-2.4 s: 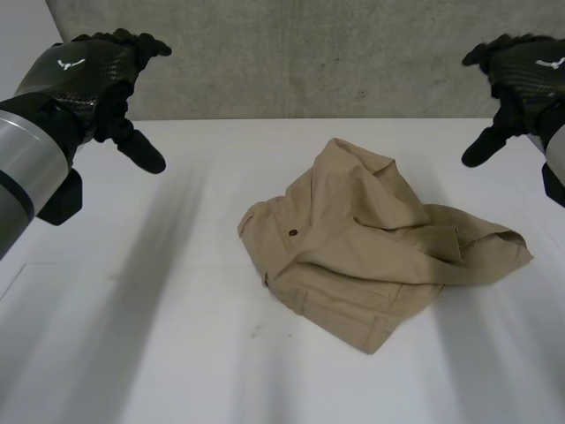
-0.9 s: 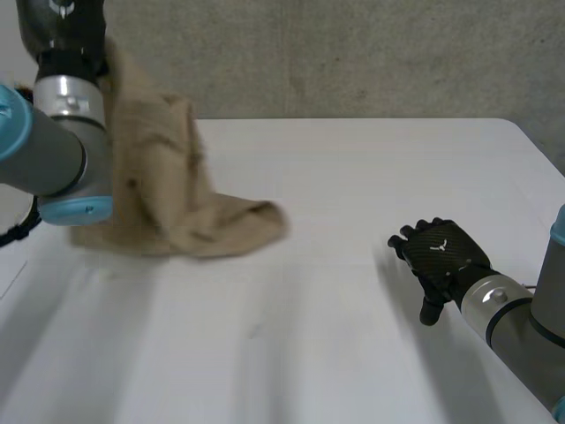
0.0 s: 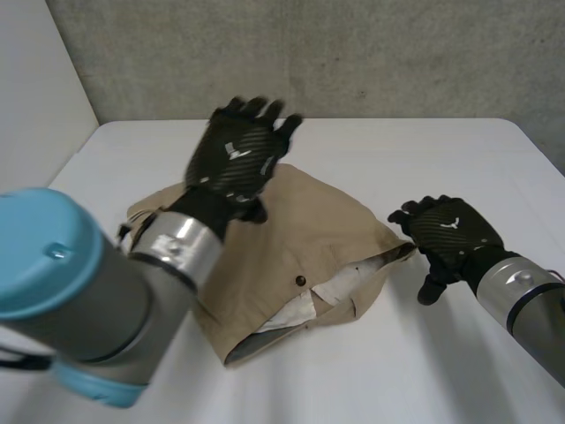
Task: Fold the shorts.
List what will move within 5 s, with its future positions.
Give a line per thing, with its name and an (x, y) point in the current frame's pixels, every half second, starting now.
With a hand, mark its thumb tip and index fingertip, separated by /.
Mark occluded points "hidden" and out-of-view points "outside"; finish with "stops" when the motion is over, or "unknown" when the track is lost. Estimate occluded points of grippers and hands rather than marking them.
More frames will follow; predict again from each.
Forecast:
khaki shorts: (269, 256) (291, 246) (312, 237) (334, 227) (327, 241) (320, 254) (317, 262) (318, 252) (314, 235) (304, 231) (297, 230)
left robot hand: (262, 218)/(298, 117) (244, 238)/(273, 153) (226, 259)/(248, 189) (207, 279)/(222, 225) (210, 266)/(226, 218) (213, 253)/(229, 211) (214, 253)/(231, 214) (211, 242)/(226, 209) (205, 230)/(220, 200) (198, 279)/(217, 239) (190, 314)/(208, 267)
right robot hand: (426, 299)/(391, 218) (411, 309)/(377, 229) (396, 318)/(363, 240) (381, 328)/(349, 251) (396, 315)/(366, 247) (411, 303)/(384, 244) (418, 280)/(393, 228) (413, 225)/(394, 188) (410, 201)/(396, 178) (411, 259)/(387, 225) (412, 297)/(385, 257)

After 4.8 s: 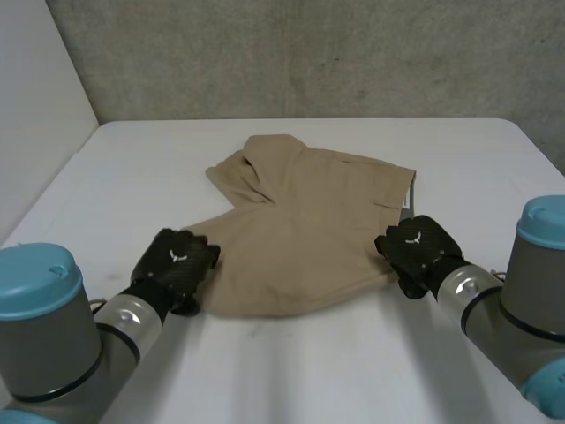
khaki shorts: (298, 228) (297, 231) (297, 231) (297, 220) (300, 165) (302, 110) (303, 82) (297, 163) (291, 243) (287, 291) (287, 291)
left robot hand: (194, 309)/(215, 263) (187, 318)/(202, 273) (194, 309)/(203, 282) (196, 307)/(206, 279) outside outside outside outside outside (190, 258)/(220, 195) (195, 250)/(216, 212)
right robot hand: (411, 293)/(382, 254) (413, 300)/(388, 260) (412, 299)/(388, 259) (412, 299)/(388, 259) outside outside outside outside outside (430, 352)/(395, 316) (429, 351)/(395, 316)

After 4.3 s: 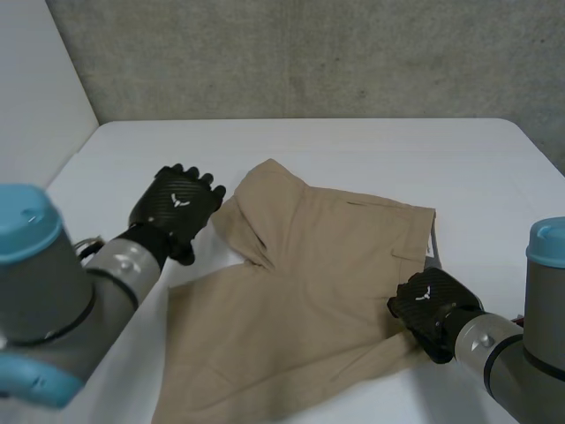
left robot hand: (188, 261)/(222, 189) (193, 253)/(218, 205) (198, 246)/(214, 221) (195, 246)/(214, 211) (195, 245)/(216, 205) (198, 245)/(215, 214) (195, 252)/(211, 226) (188, 255)/(206, 226) (184, 258)/(200, 229) (170, 250)/(183, 225) (168, 270)/(184, 228)

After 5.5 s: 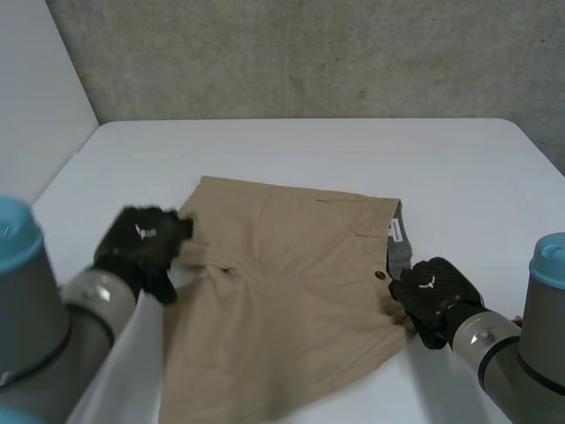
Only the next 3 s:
khaki shorts: (275, 288) (274, 286) (275, 286) (314, 302) (317, 269) (316, 258) (316, 258)
left robot hand: (170, 298)/(189, 231) (183, 412)/(207, 373) (184, 410)/(208, 355) (170, 354)/(197, 302) (212, 223)/(226, 188) (221, 205)/(236, 151) (202, 257)/(217, 170)
right robot hand: (428, 341)/(395, 299) (428, 328)/(403, 287) (432, 329)/(404, 287) (458, 343)/(421, 302) (437, 244)/(414, 210) (426, 220)/(407, 169) (446, 322)/(417, 254)

